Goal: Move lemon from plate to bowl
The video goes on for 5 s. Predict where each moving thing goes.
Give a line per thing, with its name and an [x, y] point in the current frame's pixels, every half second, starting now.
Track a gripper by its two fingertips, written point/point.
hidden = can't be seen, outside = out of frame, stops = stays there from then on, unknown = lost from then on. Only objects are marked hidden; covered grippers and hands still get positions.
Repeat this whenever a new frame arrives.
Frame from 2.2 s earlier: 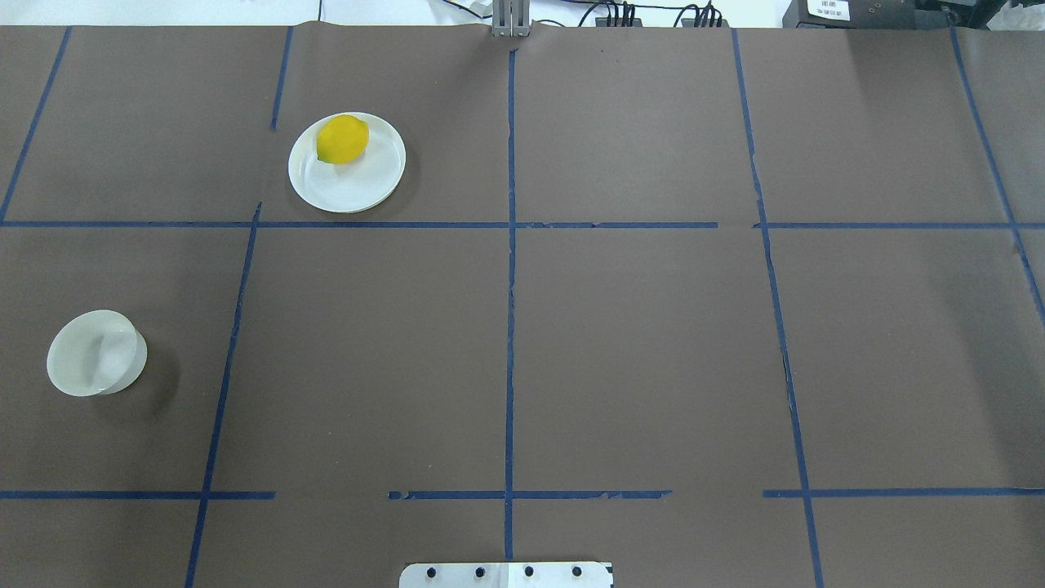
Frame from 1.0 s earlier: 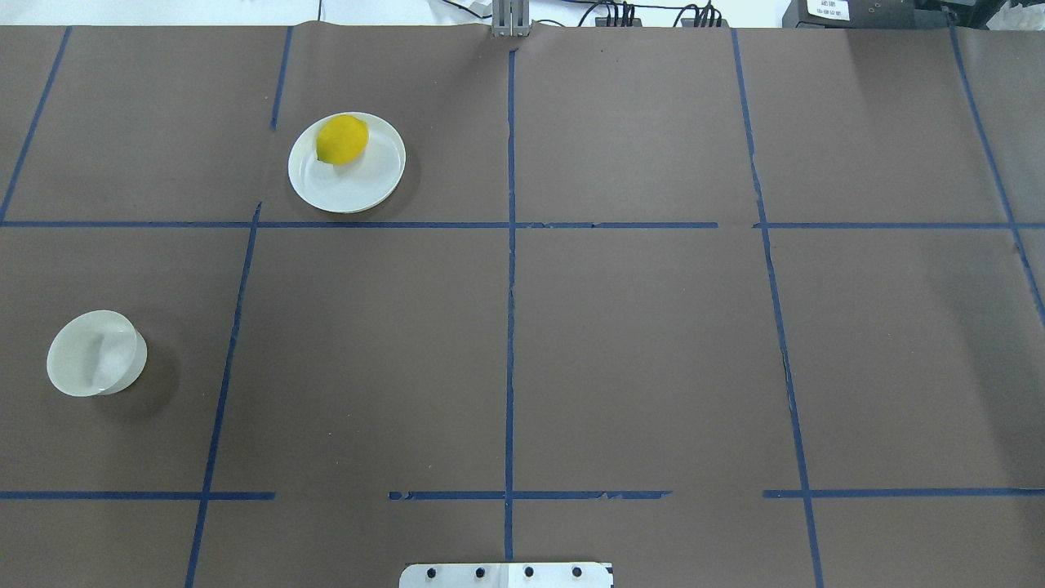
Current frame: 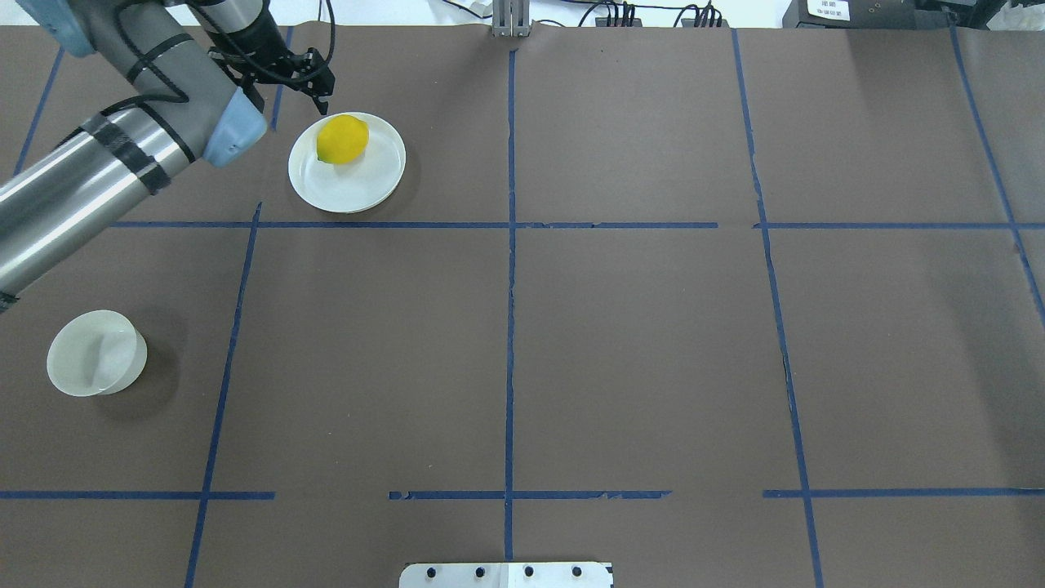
yellow lemon: [341, 139] [341, 139] [341, 139] [341, 139] [342, 140] [332, 120] [273, 140] [178, 204] [82, 268] [47, 321] [68, 359]
black gripper: [323, 111]/[263, 108] [362, 126]/[300, 123] [368, 138]/[307, 134] [370, 150]/[311, 144] [370, 155]/[317, 148] [358, 133]/[310, 125] [301, 152]/[258, 143] [208, 216]/[177, 205] [115, 280]/[96, 267] [82, 332]/[67, 319] [98, 357]/[84, 352]

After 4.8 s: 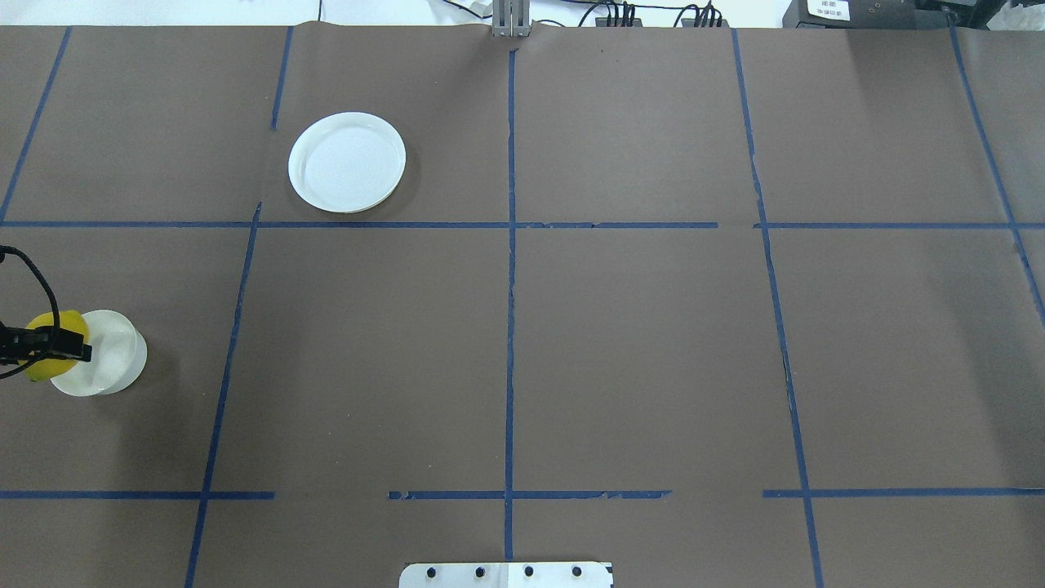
yellow lemon: [55, 345] [80, 369] [87, 359] stops
black gripper: [90, 354]/[75, 341] [105, 360]/[92, 360] [109, 363]/[95, 354] outside outside outside outside outside outside outside outside

